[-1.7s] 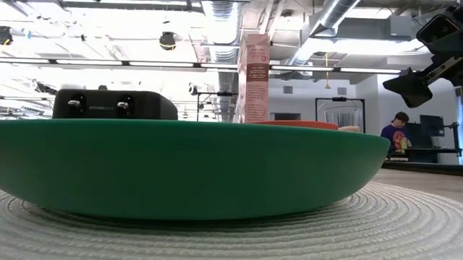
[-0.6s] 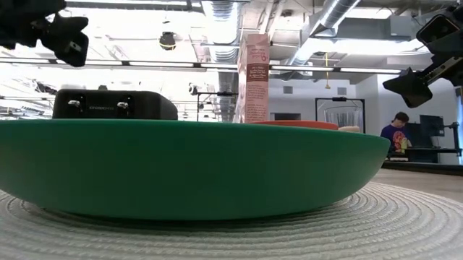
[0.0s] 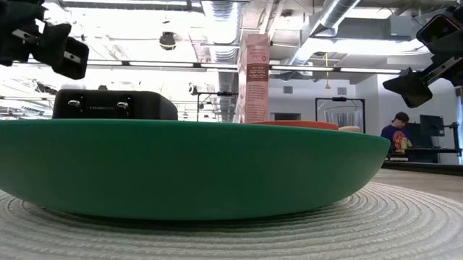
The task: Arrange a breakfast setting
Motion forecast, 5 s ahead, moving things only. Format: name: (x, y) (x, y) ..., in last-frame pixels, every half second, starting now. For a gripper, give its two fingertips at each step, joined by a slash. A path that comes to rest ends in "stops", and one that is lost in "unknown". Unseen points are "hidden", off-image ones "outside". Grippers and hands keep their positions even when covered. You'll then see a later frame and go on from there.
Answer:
robot's left gripper: (66, 26)/(40, 11) (81, 32)/(61, 20) stops
robot's right gripper: (425, 51)/(383, 87) (425, 51)/(383, 87) (425, 51)/(383, 88) (423, 46)/(384, 86) (420, 41)/(386, 88) (407, 2)/(376, 53) (459, 9)/(425, 57) outside outside outside outside

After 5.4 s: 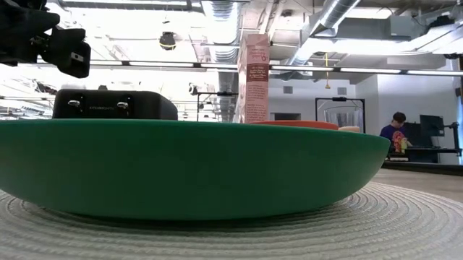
dark red apple: hidden hidden hidden hidden hidden (453, 3) (372, 0) (326, 2) (307, 25) (289, 71) (282, 102)
robot's right gripper: outside outside outside outside outside outside/(462, 13) outside outside/(313, 3) outside/(298, 40) (305, 33)/(287, 92) (300, 79)/(283, 121)

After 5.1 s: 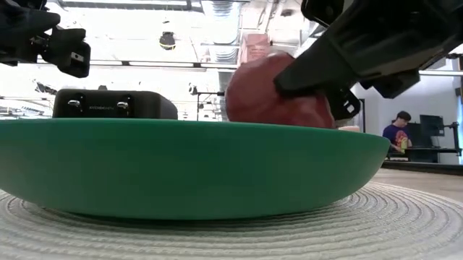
dark red apple: (280, 108) (243, 124) (206, 132) (212, 134) stops
robot's right gripper: (296, 80)/(279, 120) (295, 81)/(276, 126) (298, 44)/(275, 110) outside outside outside/(332, 7) (324, 19)/(321, 53) (282, 21)/(294, 55) (246, 42)/(267, 73) (249, 57)/(272, 83) (249, 76)/(275, 98)

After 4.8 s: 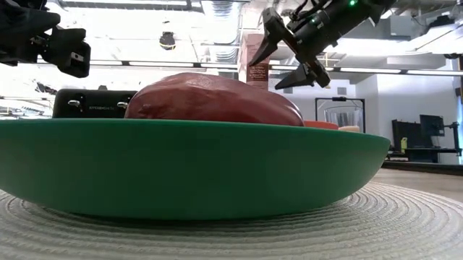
pink cereal box: (252, 85) (252, 85) (252, 85) (251, 84) (255, 87) (257, 88) (257, 89) (257, 90) (257, 91) (252, 75) (248, 59)
robot's right gripper: (252, 64)/(277, 87) (246, 82)/(274, 101) (243, 88)/(270, 107) (238, 105)/(266, 121) (247, 115)/(275, 125) (252, 117)/(279, 126) (247, 128)/(272, 137) (253, 129)/(269, 134) (253, 127)/(267, 132) (254, 123)/(267, 127) (258, 89)/(270, 94)

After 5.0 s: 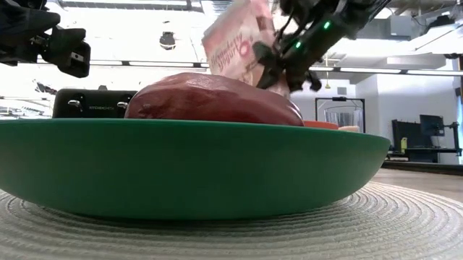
pink cereal box: (248, 59) (279, 49) (310, 39) (336, 40) (359, 49) (358, 47) (355, 50) (350, 53) (347, 51) (344, 49) (340, 41)
robot's right gripper: (258, 89)/(270, 94) (294, 60)/(301, 67) (347, 48)/(347, 54) (393, 60)/(383, 61) (412, 63)/(399, 60) (408, 59)/(394, 53) (397, 65)/(384, 57) (395, 62)/(382, 54) (394, 66)/(379, 58) (389, 60)/(374, 51) (382, 45)/(367, 36)

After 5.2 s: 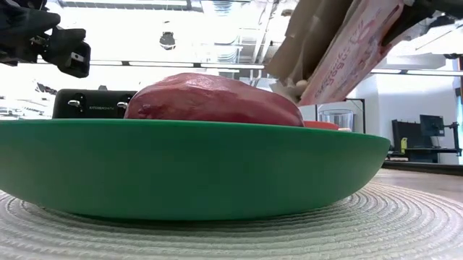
pink cereal box: (339, 38) (337, 40) (336, 43) (335, 46) (336, 47) (336, 47) (337, 48) (339, 48) (339, 49) (338, 49) (335, 48)

